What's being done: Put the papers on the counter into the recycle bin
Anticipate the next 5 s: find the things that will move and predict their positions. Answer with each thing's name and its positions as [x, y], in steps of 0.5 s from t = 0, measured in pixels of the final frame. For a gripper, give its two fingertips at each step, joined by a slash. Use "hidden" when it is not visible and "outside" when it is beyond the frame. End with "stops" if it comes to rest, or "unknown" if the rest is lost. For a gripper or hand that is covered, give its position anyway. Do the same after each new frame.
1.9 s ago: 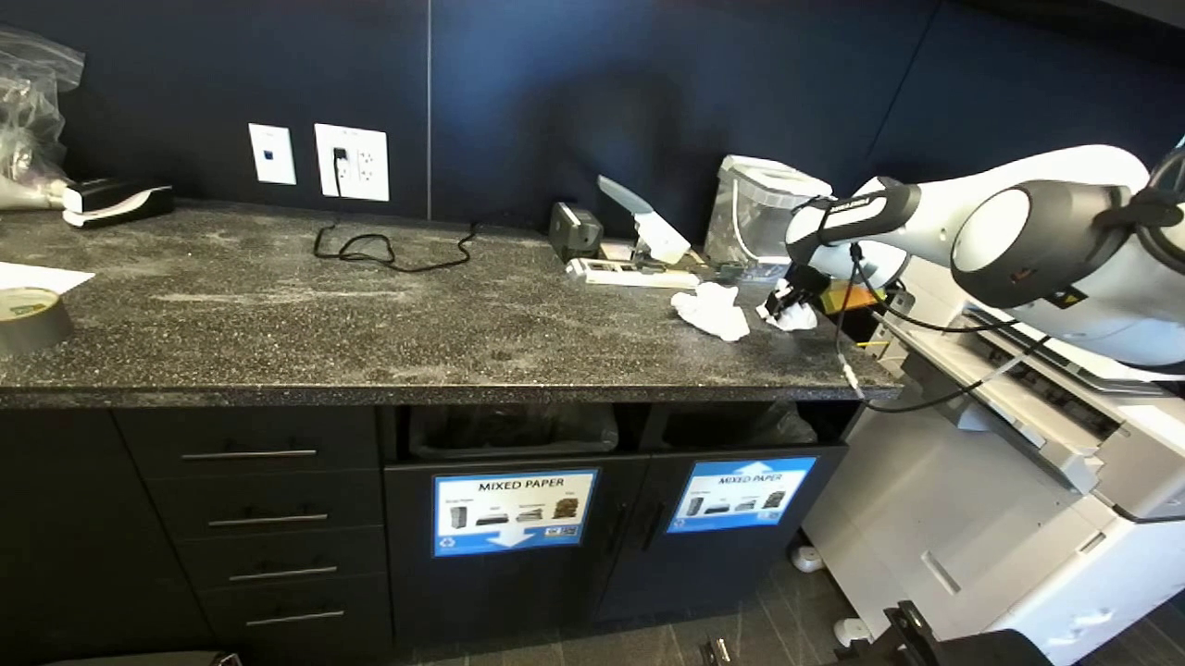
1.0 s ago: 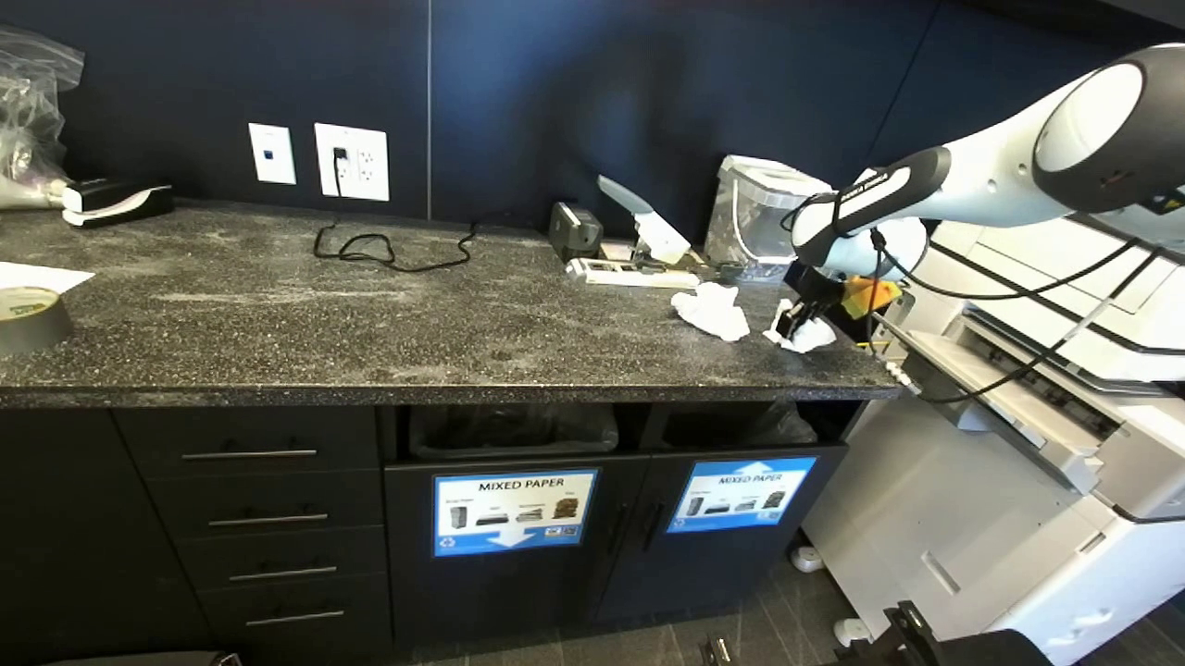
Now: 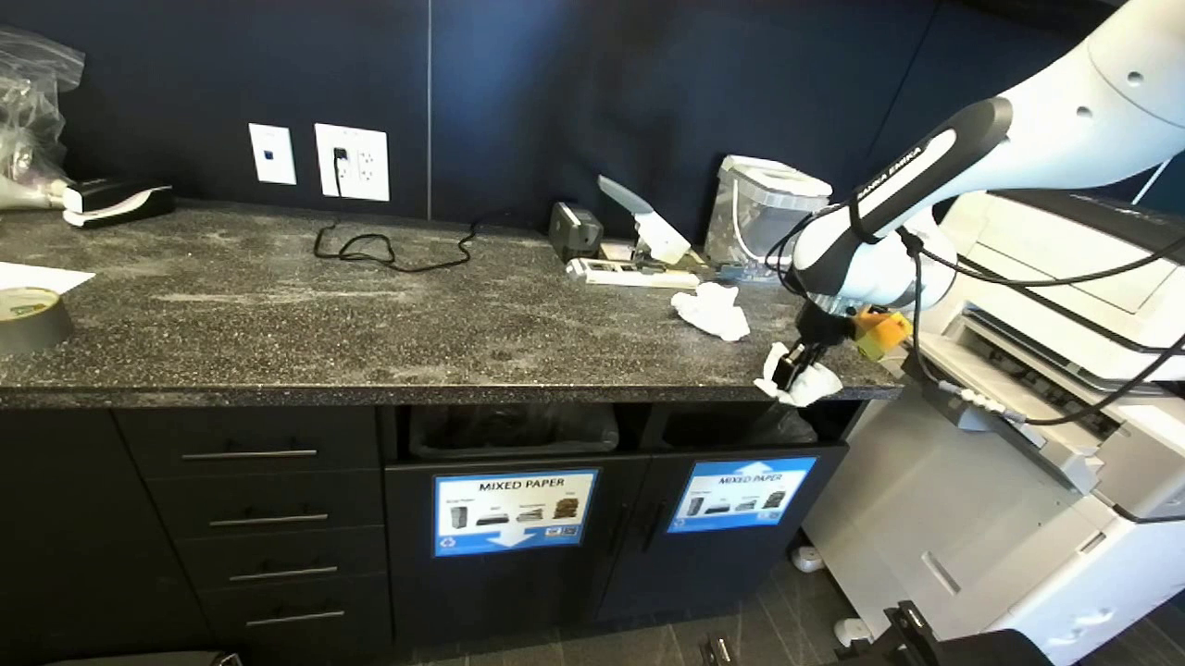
small crumpled white paper: [798, 377] [779, 416] [759, 455] [750, 465] [747, 458] [744, 450] [743, 442] [741, 433] hidden hidden hidden
gripper: [784, 393]/[782, 394] [777, 457]/[774, 459] [750, 466]/[746, 468] [733, 483]/[729, 484] [735, 471]/[729, 471] [731, 448]/[726, 448] [740, 432]/[734, 431] [731, 432]/[726, 431] [730, 419]/[725, 417] [728, 416]/[714, 411] [739, 419]/[707, 409]

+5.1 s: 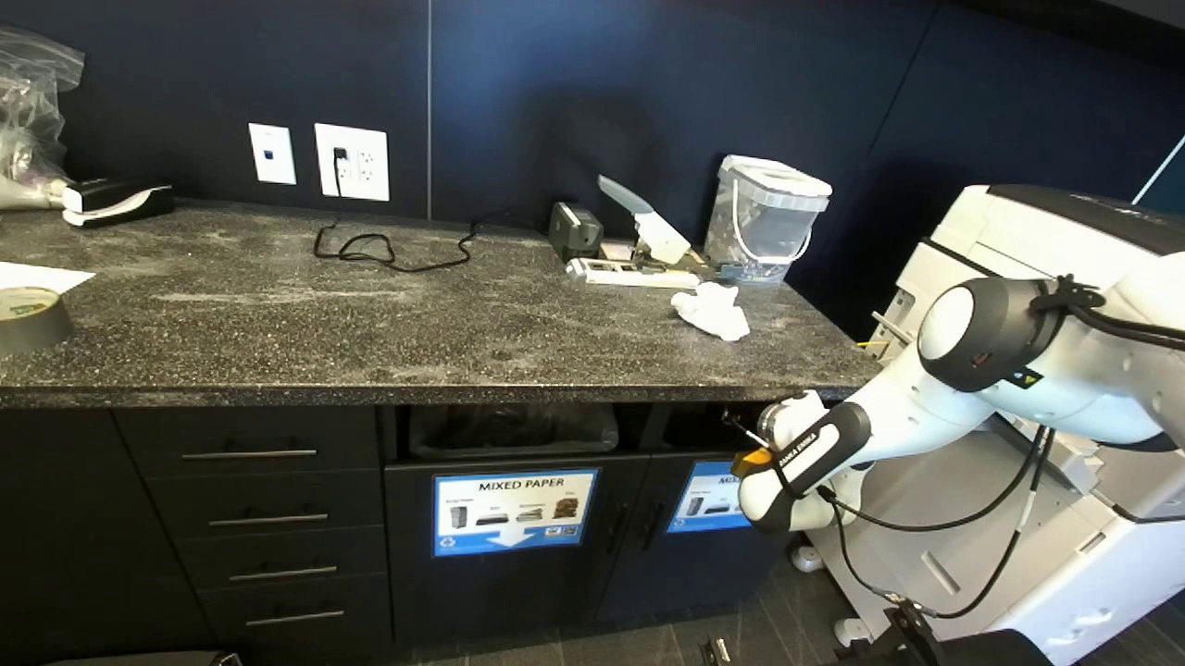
gripper: [740, 421]/[707, 411] [751, 428]/[715, 424] [752, 428]/[716, 434] [775, 430]/[742, 447] [808, 381]/[779, 406] [798, 304]/[771, 330] [751, 275]/[730, 302] [722, 288]/[707, 315] [713, 284]/[701, 311] [723, 281]/[713, 308] [728, 270]/[719, 298]

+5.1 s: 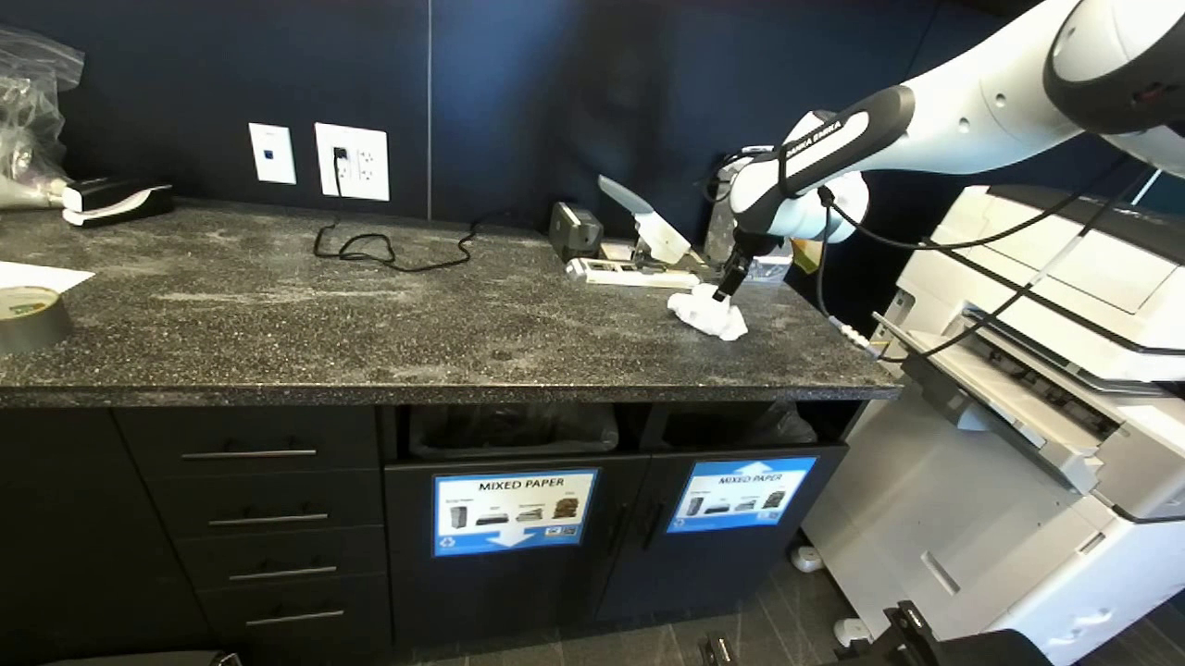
large crumpled white paper: [707, 311] [709, 311] [706, 308] [703, 306] [702, 304] [724, 315] [761, 339] [794, 371] [801, 415] [784, 442] [767, 442]
gripper: [728, 270]/[719, 298] [724, 284]/[716, 311] [717, 297]/[709, 323] [710, 310]/[705, 326] [711, 320]/[710, 323] [732, 332]/[731, 335] [774, 358]/[774, 361] [803, 385]/[802, 388] [808, 439]/[806, 441] [783, 470]/[780, 471] [760, 462]/[756, 462]

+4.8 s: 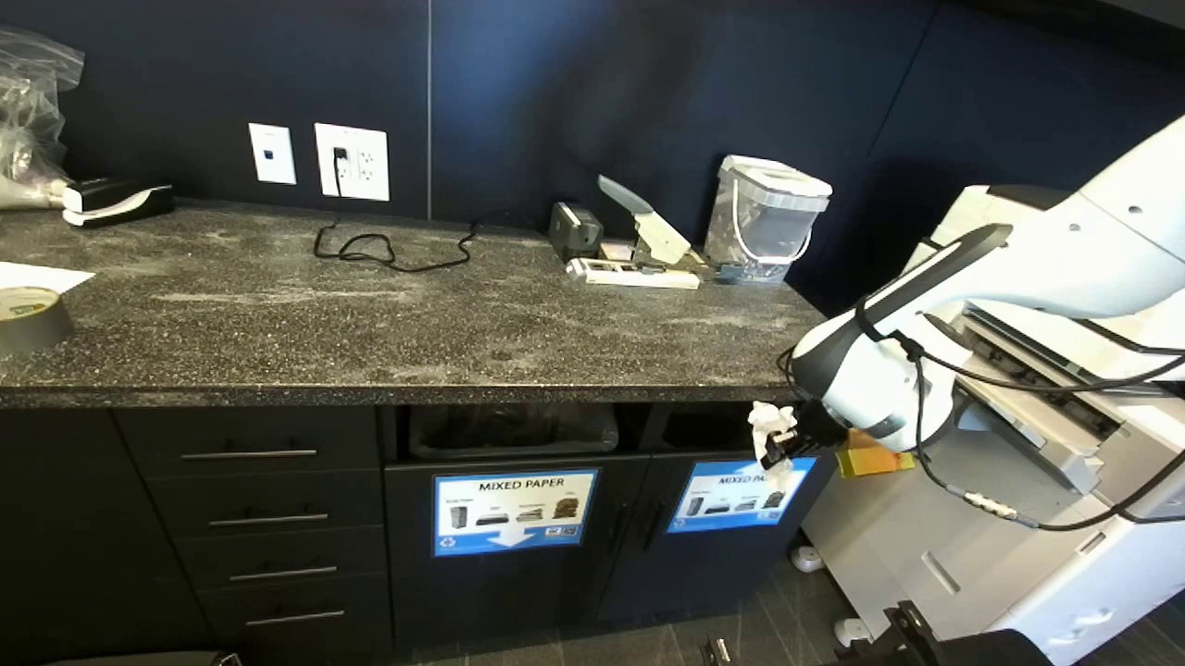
large crumpled white paper: [774, 442] [757, 442] [745, 438] [736, 433] [721, 428] [711, 428] [705, 433] hidden hidden hidden hidden
gripper: [769, 463]/[765, 464] [746, 468]/[742, 468] [737, 438]/[733, 438] [728, 427]/[724, 427] [715, 427]/[710, 425] [705, 422]/[699, 421] [722, 426]/[694, 422] [736, 430]/[698, 431] [764, 432]/[726, 442] [788, 435]/[755, 456] [789, 432]/[766, 463]

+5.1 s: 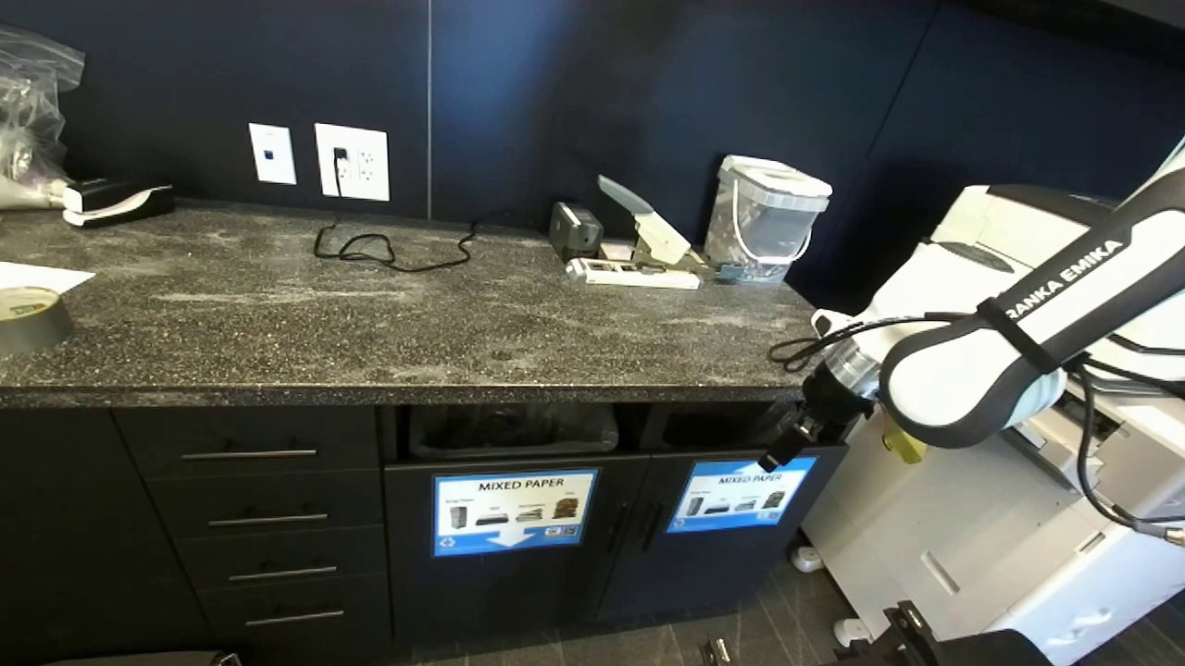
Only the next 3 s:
gripper: [786, 434]/[764, 465] [793, 407]/[771, 433] [825, 355]/[800, 378] [922, 302]/[892, 329] [1064, 253]/[1029, 279] [1085, 251]/[1034, 260] [1074, 312]/[1002, 324]

